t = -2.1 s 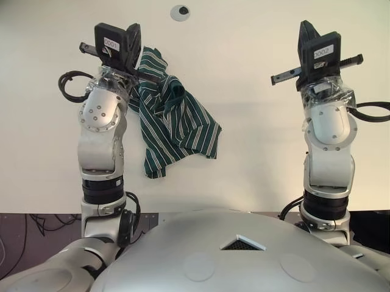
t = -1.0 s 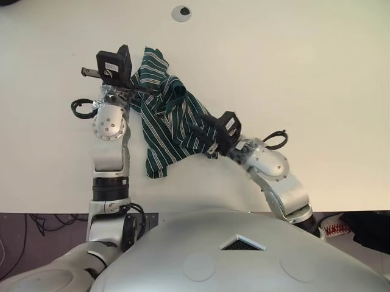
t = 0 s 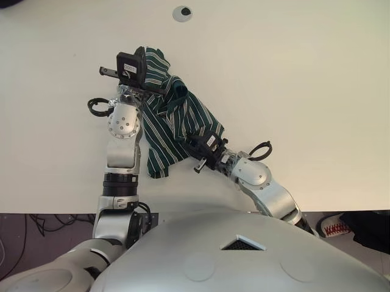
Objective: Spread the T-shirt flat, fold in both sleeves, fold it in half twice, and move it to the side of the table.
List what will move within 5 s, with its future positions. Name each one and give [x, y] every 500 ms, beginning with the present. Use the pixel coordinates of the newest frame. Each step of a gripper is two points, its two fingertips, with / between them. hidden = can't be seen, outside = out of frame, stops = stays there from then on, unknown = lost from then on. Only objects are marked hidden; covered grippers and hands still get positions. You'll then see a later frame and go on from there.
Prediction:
green striped T-shirt: [173, 116] [174, 116] [195, 111] [217, 101] [224, 97] [225, 97] [228, 96] [226, 70] [214, 45] [205, 29] [202, 26]
left gripper: [141, 47]/[144, 47] [143, 46]/[146, 47] [155, 47]/[163, 48] [167, 50]/[177, 61] [193, 73]/[202, 91] [205, 82]/[211, 98] [202, 72]/[206, 84] [177, 27]/[179, 30] outside outside outside
right gripper: [186, 136]/[182, 143] [202, 111]/[199, 116] [256, 81]/[252, 85] [285, 43]/[279, 47] [285, 19]/[279, 24] [279, 16]/[273, 21] [276, 17]/[269, 21] [302, 1]/[296, 3] outside outside outside

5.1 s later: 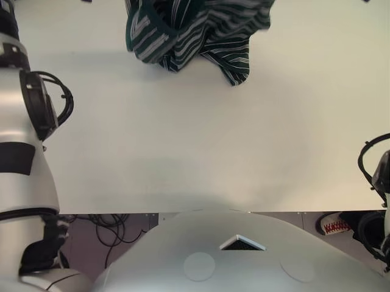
green striped T-shirt: [201, 26] [202, 100] [211, 122] [211, 122] [207, 126] [205, 134] [204, 133] [204, 133] [204, 137] [204, 138] [203, 140]
left gripper: outside [162, 141]/[160, 145] [185, 165]/[180, 176] [172, 119]/[170, 129] [161, 141]/[160, 145] [173, 117]/[173, 120] [205, 70]/[205, 73] [213, 107]/[214, 110] [212, 110]/[213, 113] [211, 111]/[211, 114] [209, 111]/[209, 115]
right gripper: outside [292, 134]/[292, 137] [280, 173]/[280, 178] [286, 137]/[288, 149] [255, 87]/[255, 91] [240, 94]/[239, 97] [250, 60]/[246, 64] [243, 71]/[239, 75] [228, 98]/[226, 102] [232, 100]/[229, 104] [242, 94]/[236, 100]

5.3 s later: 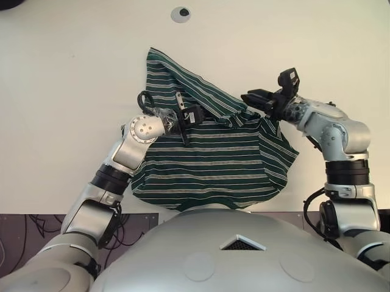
green striped T-shirt: [203, 141] [205, 140] [206, 139] [209, 137] [213, 131] [215, 126] [214, 126] [213, 126] [222, 126] stops
left gripper: [208, 112]/[208, 115] [210, 118]/[210, 121] [212, 123]/[212, 126] [214, 126]/[214, 129] [213, 113]/[214, 116] [208, 99]/[209, 102] [175, 96]/[177, 99] [138, 119]/[141, 123] [130, 136]/[135, 144] [132, 146]/[133, 151] [138, 141]/[138, 144]
right gripper: [247, 91]/[241, 97] [250, 93]/[245, 98] [252, 92]/[249, 96] [255, 81]/[253, 86] [263, 61]/[261, 66] [300, 22]/[290, 27] [261, 87]/[257, 90] [262, 121]/[260, 124] [274, 124]/[272, 127] [274, 126]/[272, 129] [277, 110]/[275, 113]

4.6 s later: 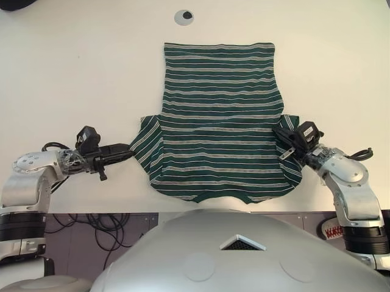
left gripper: [132, 148]/[133, 152] [139, 139]/[139, 142] [199, 141]/[199, 144] [203, 152]/[204, 160] [206, 136]/[209, 147] [197, 131]/[199, 139] [184, 130]/[185, 133] [186, 123]/[186, 126] [169, 127]/[172, 137] [148, 164]/[146, 186] [168, 153]/[166, 178]
right gripper: [274, 126]/[272, 129] [278, 106]/[275, 109] [271, 113]/[269, 116] [305, 133]/[295, 136] [312, 148]/[305, 151] [309, 143]/[305, 147] [305, 134]/[303, 139] [257, 152]/[254, 156] [307, 117]/[293, 137] [312, 158]/[304, 179] [283, 160]/[285, 186]

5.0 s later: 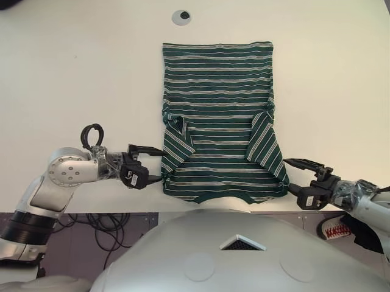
green striped T-shirt: [221, 124] [218, 128] [211, 135] [205, 122] [204, 99] [196, 90] [187, 83] [187, 82] [190, 92] [194, 109] [195, 113]
left gripper: [168, 153]/[166, 178] [174, 175]/[170, 186] [169, 182]/[167, 188] [158, 133]/[159, 139] [151, 77]/[152, 82] [150, 63]/[152, 67] [136, 51]/[139, 55] [132, 50]/[135, 54] [147, 74]/[150, 78] [176, 113]/[177, 116] [180, 123]/[181, 126]
right gripper: [283, 160]/[285, 186] [273, 176]/[276, 187] [272, 179]/[273, 185] [270, 131]/[269, 138] [260, 73]/[258, 79] [256, 61]/[253, 66] [251, 49]/[248, 54] [221, 68]/[219, 72] [210, 98]/[209, 101] [212, 120]/[212, 123] [228, 98]/[227, 102]

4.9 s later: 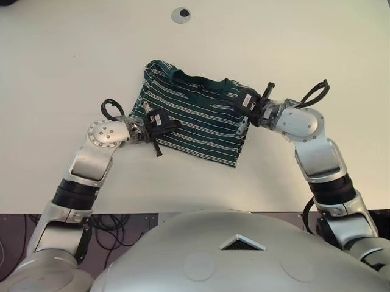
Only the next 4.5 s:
green striped T-shirt: [194, 114] [197, 111] [204, 116] [204, 117] [204, 117] [205, 118] [206, 121] [202, 129] [199, 125] [197, 111]
left gripper: [180, 123]/[181, 126] [180, 125]/[180, 128] [191, 95]/[191, 98] [171, 99]/[172, 113] [145, 125]/[147, 145] [163, 135]/[160, 153] [172, 145]/[167, 157] [166, 145]/[164, 153] [160, 121]/[162, 126] [153, 75]/[159, 80]
right gripper: [224, 99]/[224, 102] [237, 98]/[236, 102] [219, 152]/[219, 156] [245, 147]/[241, 162] [253, 160]/[250, 183] [232, 162]/[233, 181] [234, 161]/[236, 173] [243, 149]/[244, 157] [245, 124]/[243, 133] [239, 88]/[234, 101]

